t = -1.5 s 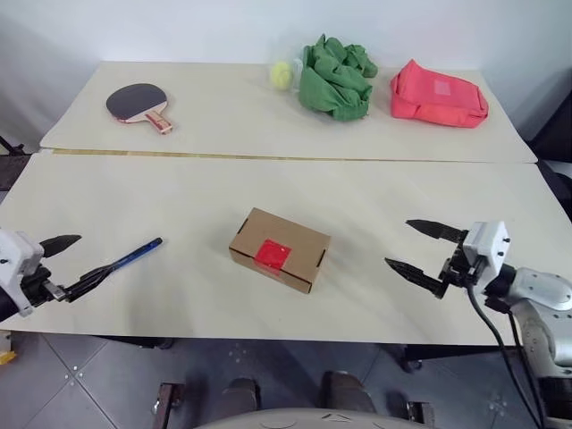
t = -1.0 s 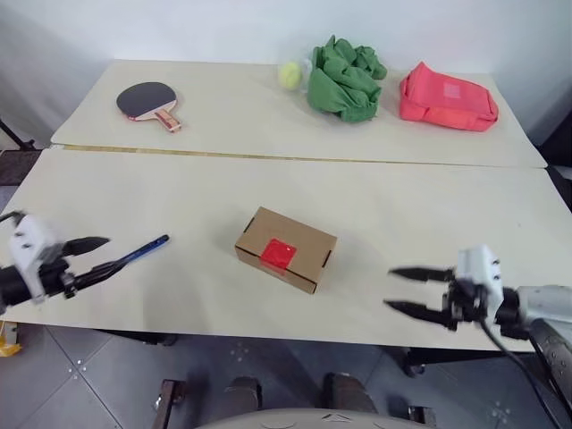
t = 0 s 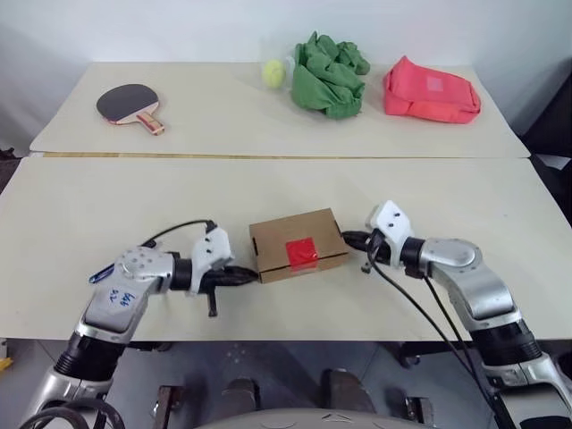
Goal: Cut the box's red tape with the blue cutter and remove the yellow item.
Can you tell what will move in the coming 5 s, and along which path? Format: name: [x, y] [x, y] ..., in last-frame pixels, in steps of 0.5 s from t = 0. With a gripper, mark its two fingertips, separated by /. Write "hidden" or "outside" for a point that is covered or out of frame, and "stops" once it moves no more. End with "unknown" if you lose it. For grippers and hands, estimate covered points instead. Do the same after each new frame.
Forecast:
cardboard box with red tape: [299, 245] [300, 246] [302, 247] [307, 243] [307, 241] [314, 241] [309, 242] [307, 242] [310, 242] [314, 242] [317, 242]
blue cutter: [122, 262] [124, 260] [126, 259] [122, 261] [116, 265] [126, 259] [118, 265] [122, 265] [168, 276] [244, 294] [292, 305]
left gripper: [259, 274]/[257, 278] [262, 262]/[260, 266] [265, 249]/[263, 254] [271, 256]/[270, 259] [126, 270]/[142, 288] [15, 296]/[29, 318] [71, 272]/[92, 296] [104, 269]/[113, 280] [155, 279]/[158, 286] [232, 292]/[232, 301] [280, 300]/[279, 309]
right gripper: [341, 234]/[341, 238] [338, 241]/[339, 244] [336, 247]/[337, 250] [333, 232]/[334, 235] [356, 210]/[352, 234] [332, 220]/[332, 274] [330, 242]/[336, 306] [339, 240]/[339, 303] [339, 262]/[338, 309] [336, 300]/[336, 323] [326, 319]/[327, 323]

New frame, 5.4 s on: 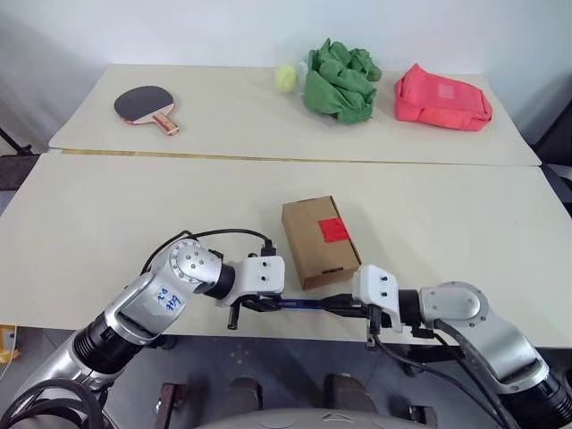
blue cutter: [297, 304] [298, 305] [298, 305] [302, 303] [302, 303] [302, 303] [302, 303] [301, 294] [316, 284] [328, 279] [332, 278]
left gripper: [282, 300]/[282, 308] [283, 300]/[282, 308] [284, 300]/[282, 308] [290, 298]/[288, 306] [290, 298]/[288, 306] [290, 298]/[288, 306] [290, 298]/[288, 306] [285, 288]/[284, 296] [304, 275]/[301, 287] [316, 270]/[313, 282] [320, 269]/[317, 281]
right gripper: [317, 302]/[319, 307] [314, 306]/[315, 310] [308, 307]/[309, 311] [325, 297]/[327, 301] [321, 298]/[323, 303] [317, 299]/[319, 304] [298, 297]/[300, 302] [341, 281]/[339, 297] [346, 289]/[345, 296] [332, 283]/[331, 287] [333, 278]/[333, 282]

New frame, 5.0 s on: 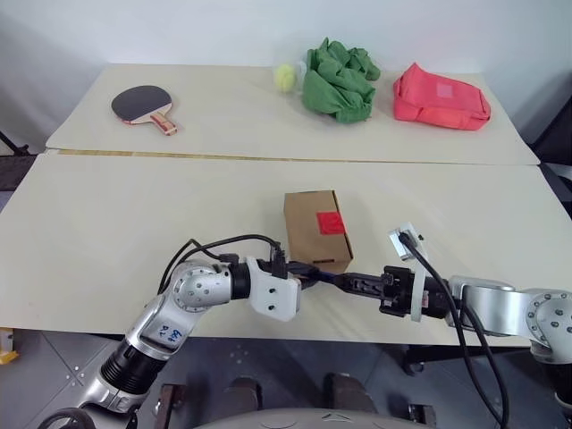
blue cutter: [332, 278] [330, 280] [407, 298] [439, 200] [387, 187] [381, 200] [377, 212] [379, 200] [375, 200] [374, 204] [377, 207]
left gripper: [320, 269]/[317, 281] [316, 262]/[316, 285] [255, 237]/[260, 270] [301, 194]/[300, 198] [310, 212]/[309, 214] stops
right gripper: [333, 278]/[333, 282] [330, 280]/[330, 284] [420, 298]/[420, 302] [443, 201]/[443, 205] [383, 186]/[383, 190] [376, 199]/[376, 204] [372, 211]/[372, 215] [374, 199]/[374, 203] [370, 199]/[370, 203] [371, 204]/[371, 208] [374, 207]/[374, 211]

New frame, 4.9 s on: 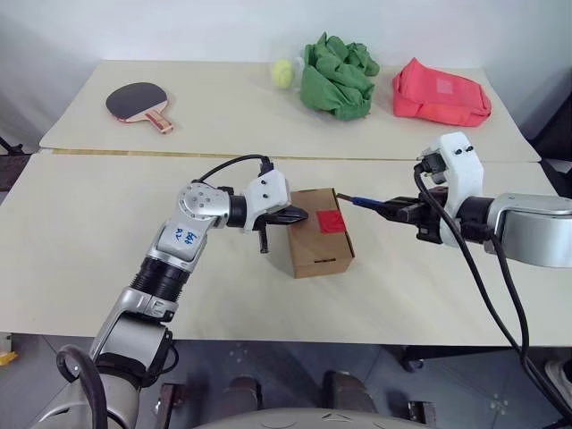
cardboard box with red tape: [320, 232] [320, 232] [319, 234] [319, 236] [320, 238] [321, 238] [322, 241] [322, 246] [319, 247] [311, 241] [307, 240]
blue cutter: [378, 206] [374, 213] [371, 222] [369, 230] [368, 229] [366, 220] [374, 225] [387, 241] [379, 240] [360, 226] [348, 219]
left gripper: [309, 214]/[308, 217] [308, 214]/[307, 217] [310, 217]/[309, 220] [311, 219]/[311, 223] [314, 220]/[313, 223] [316, 220]/[315, 223] [320, 221]/[319, 225] [324, 224]/[324, 228] [319, 229]/[318, 232] [299, 247]/[297, 251] [293, 262]/[292, 265]
right gripper: [374, 206]/[374, 210] [370, 213]/[370, 217] [368, 222]/[368, 226] [367, 230]/[367, 234] [367, 228]/[367, 232] [365, 218]/[365, 223] [373, 223]/[374, 227] [389, 239]/[390, 244] [383, 237]/[384, 242] [362, 225]/[362, 229] [348, 218]/[348, 222]

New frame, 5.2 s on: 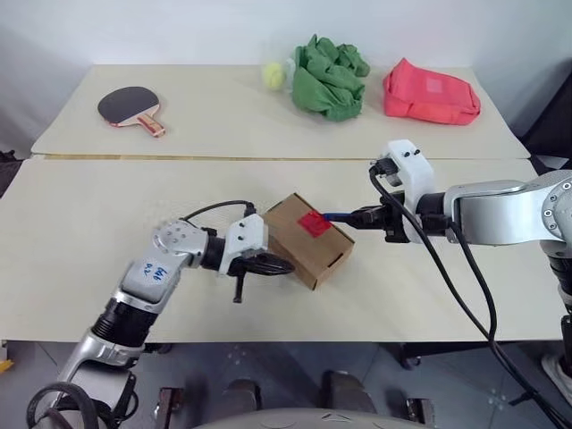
cardboard box with red tape: [307, 240] [308, 240] [308, 240] [311, 240] [312, 240] [310, 240] [310, 240] [305, 240] [305, 240] [301, 244] [295, 252]
blue cutter: [346, 217] [348, 217] [338, 210] [351, 217] [372, 231] [394, 238] [439, 206] [442, 223] [440, 225] [444, 225] [446, 227]
left gripper: [295, 266]/[294, 270] [316, 234]/[315, 238] [316, 233]/[315, 236] [319, 232]/[318, 236] [321, 232]/[320, 236] [319, 232]/[318, 236] [285, 226]/[284, 229] [240, 250]/[240, 254] [255, 255]/[254, 258] [265, 253]/[264, 255] [265, 247]/[264, 251]
right gripper: [345, 216]/[345, 221] [347, 216]/[347, 221] [336, 209]/[336, 214] [352, 215]/[352, 220] [374, 230]/[374, 234] [397, 236]/[398, 240] [445, 208]/[444, 212] [445, 224]/[442, 230] [413, 210]/[403, 227] [366, 226]/[358, 240] [363, 239]/[353, 252]

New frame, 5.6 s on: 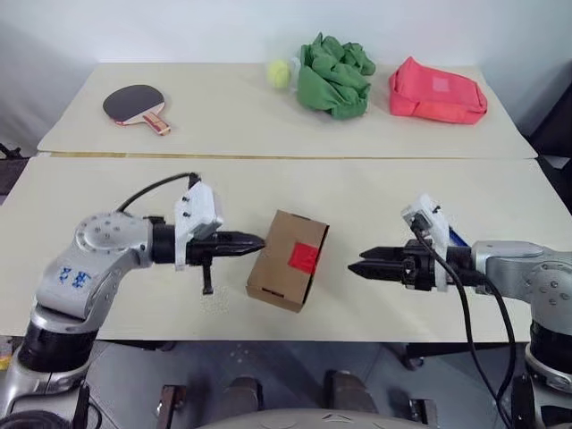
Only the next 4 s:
left gripper: [265, 241]/[265, 245] [287, 245]/[286, 248] [287, 249]/[286, 252] [285, 251]/[285, 254] [285, 252]/[284, 255] [284, 253]/[283, 256] [281, 254]/[280, 256] stops
right gripper: [359, 255]/[348, 267] [319, 266]/[312, 274] [309, 272]/[309, 276] [317, 278]/[318, 282] [331, 286]/[333, 290] [347, 279]/[348, 282] [351, 265]/[352, 268] [318, 267]/[319, 270] [313, 280]/[314, 282]

